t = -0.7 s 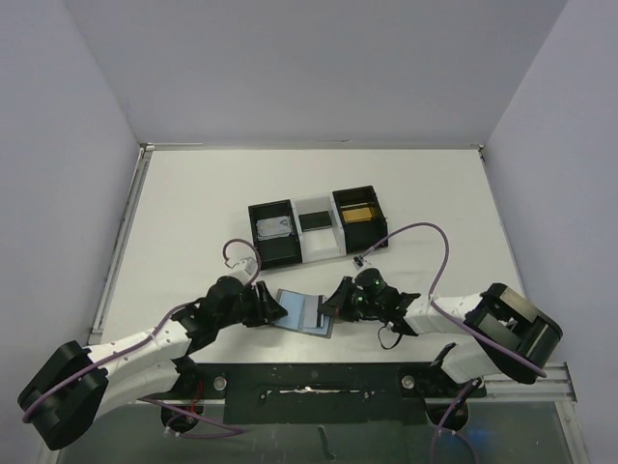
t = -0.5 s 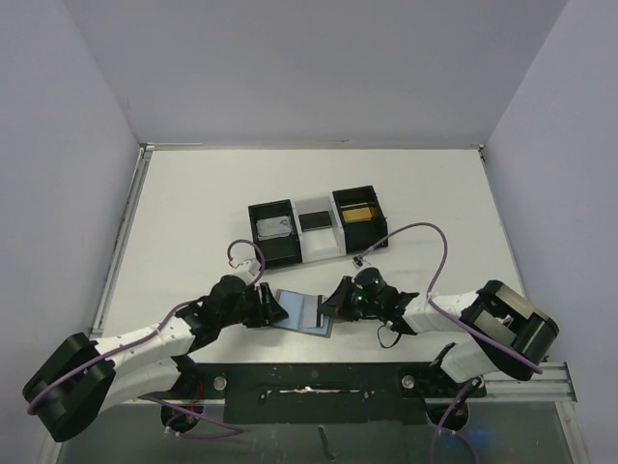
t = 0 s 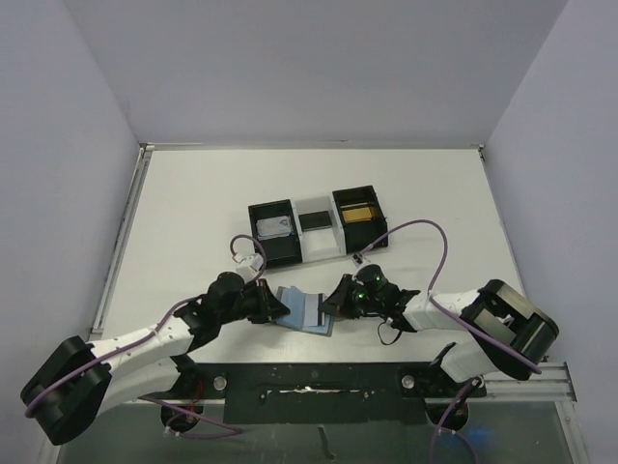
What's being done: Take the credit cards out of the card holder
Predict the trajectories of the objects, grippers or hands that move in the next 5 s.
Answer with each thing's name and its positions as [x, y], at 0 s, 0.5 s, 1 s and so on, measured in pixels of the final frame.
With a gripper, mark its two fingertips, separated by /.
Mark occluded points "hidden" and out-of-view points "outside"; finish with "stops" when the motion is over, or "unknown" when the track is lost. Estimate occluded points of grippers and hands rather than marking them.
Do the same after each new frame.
silver card with black stripe: [314, 310] [319, 305] [321, 297] [314, 288] [308, 281] hidden hidden hidden hidden hidden [275, 228]
robot's left gripper: [289, 310]/[290, 310] [268, 308]/[279, 307] [275, 304]/[286, 302] [263, 290]/[283, 287] [218, 261]/[243, 256] [188, 257]/[212, 247] [183, 255]/[208, 244] [185, 255]/[210, 245] [184, 255]/[209, 245] [188, 256]/[212, 246] [231, 260]/[248, 257]
robot's right gripper: [319, 309]/[319, 309] [322, 304]/[322, 304] [325, 296]/[325, 296] [317, 290]/[317, 290] [309, 288]/[309, 288] [307, 266]/[307, 266] [282, 238]/[282, 238] [275, 224]/[275, 224] [273, 224]/[274, 221] [273, 231]/[275, 217] [304, 242]/[321, 234]

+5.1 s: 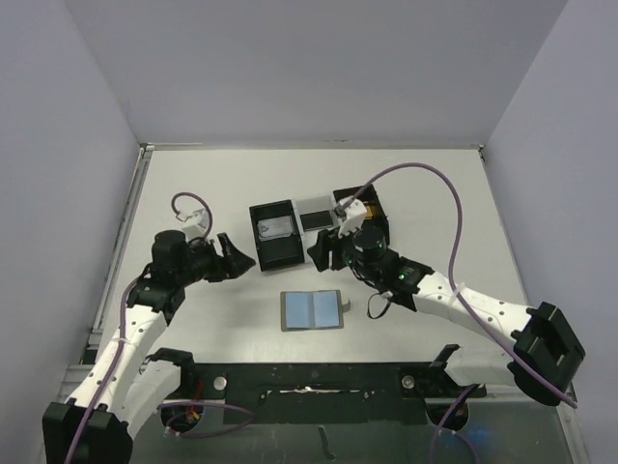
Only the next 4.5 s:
robot's left gripper: [238, 264]/[254, 261] [283, 303]/[298, 301] [286, 308]/[298, 306] [292, 309]/[294, 309] [292, 309]/[292, 309] [291, 308]/[291, 308] [292, 309]/[292, 309] [288, 308]/[294, 307] [245, 266]/[269, 263] [146, 220]/[171, 205]
robot's right gripper: [307, 250]/[324, 244] [326, 307]/[338, 308] [330, 314]/[339, 315] [329, 313]/[334, 313] [326, 310]/[332, 310] [319, 302]/[328, 302] [319, 306]/[322, 307] [322, 306]/[325, 306] [356, 252]/[387, 256] [410, 199]/[450, 205]

